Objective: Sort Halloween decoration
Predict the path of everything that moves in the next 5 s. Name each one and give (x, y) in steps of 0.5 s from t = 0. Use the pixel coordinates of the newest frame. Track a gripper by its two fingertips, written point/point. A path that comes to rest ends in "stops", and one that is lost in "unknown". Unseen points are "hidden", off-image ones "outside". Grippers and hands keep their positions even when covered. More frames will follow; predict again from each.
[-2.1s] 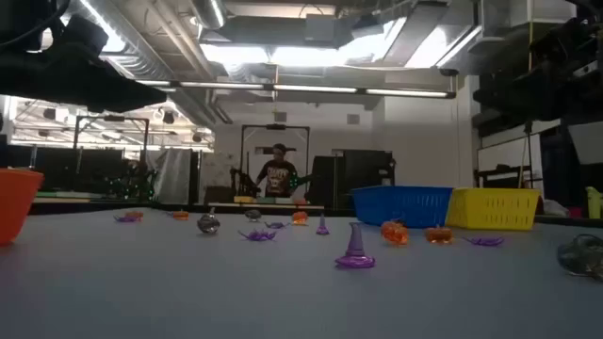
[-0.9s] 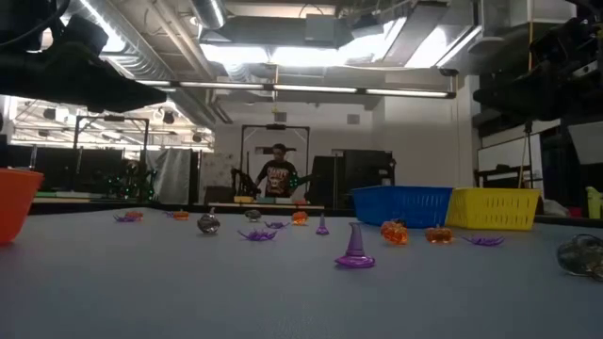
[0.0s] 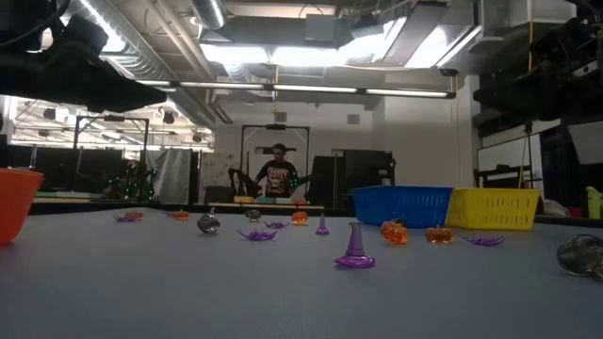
robot's right gripper: (475, 99)/(475, 99) (475, 96)/(472, 99) (500, 40)/(481, 65) (508, 41)/(490, 70) (561, 66)/(534, 101) (595, 16)/(562, 56) outside outside outside outside outside

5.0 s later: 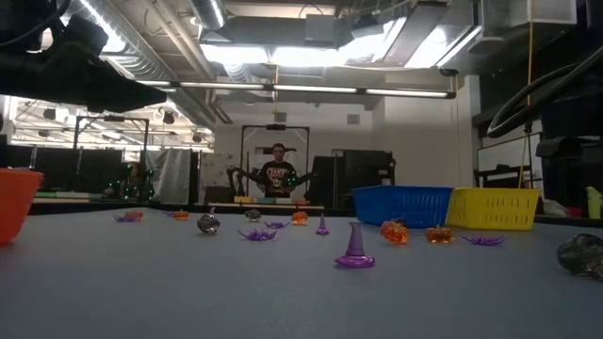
robot's right gripper: outside outside outside outside outside/(568, 224) outside/(580, 251) outside/(583, 252) outside/(588, 253) stops

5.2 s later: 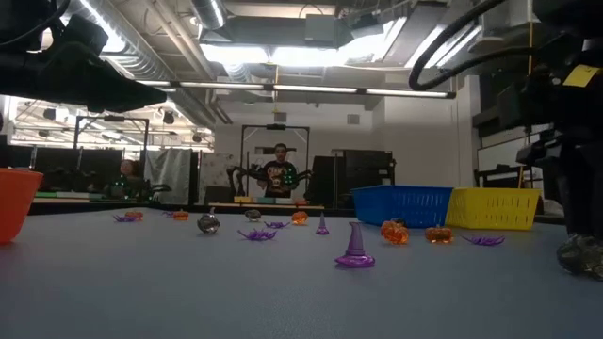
purple plastic spider: hidden (529, 225) (474, 208) (405, 177) (388, 160) (398, 168) hidden hidden hidden hidden hidden
robot's right gripper: outside/(586, 246) (576, 241)/(557, 236) (467, 214)/(459, 212) (387, 171)/(385, 168) (399, 174)/(397, 169) (399, 175)/(398, 170) (400, 177)/(396, 168) (374, 108)/(371, 119) (410, 83)/(395, 94) (438, 126)/(421, 133) (427, 168)/(413, 171)

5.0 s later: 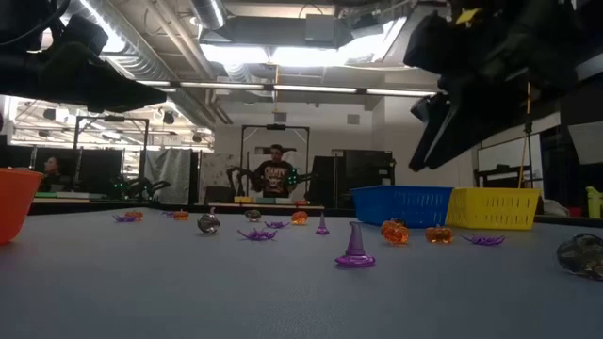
orange plastic pumpkin: (439, 234) (439, 234) (439, 234) (439, 234) (440, 232) (444, 227) (449, 210) (461, 147) (478, 122) (488, 148) (490, 173)
robot's right gripper: (427, 168)/(413, 171) (436, 236)/(423, 232) (439, 245)/(426, 240) (440, 246)/(427, 241) (440, 246)/(427, 241) (440, 246)/(432, 244) (452, 218)/(443, 217) (463, 154)/(452, 154) (480, 121)/(475, 119) (485, 156)/(484, 154) (487, 162)/(486, 159)

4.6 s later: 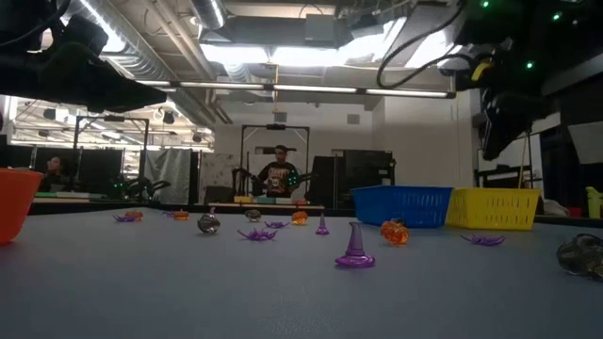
orange plastic pumpkin: (489, 154) (490, 177) hidden hidden hidden hidden hidden hidden hidden hidden hidden
robot's left gripper: (167, 97)/(165, 95) (167, 97)/(165, 95) (167, 97)/(165, 95) (167, 97)/(165, 95) (168, 91)/(165, 84) (179, 86)/(175, 77) (213, 95)/(213, 87) (238, 152)/(242, 148) (226, 197)/(231, 197) (219, 217)/(224, 219) (213, 221)/(217, 222)

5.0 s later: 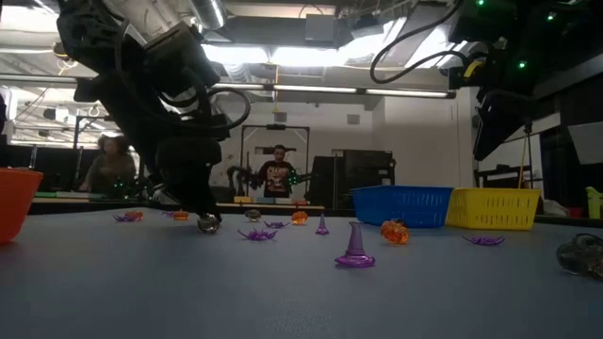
purple witch hat: hidden hidden hidden hidden hidden hidden (204, 193) (149, 151) hidden hidden hidden
robot's left gripper: (213, 221)/(217, 222) (214, 221)/(216, 222) (215, 221)/(215, 221) (215, 221)/(215, 221) (215, 222)/(215, 222) (214, 222)/(214, 222) (219, 201)/(219, 201) (160, 133)/(160, 133) outside outside outside

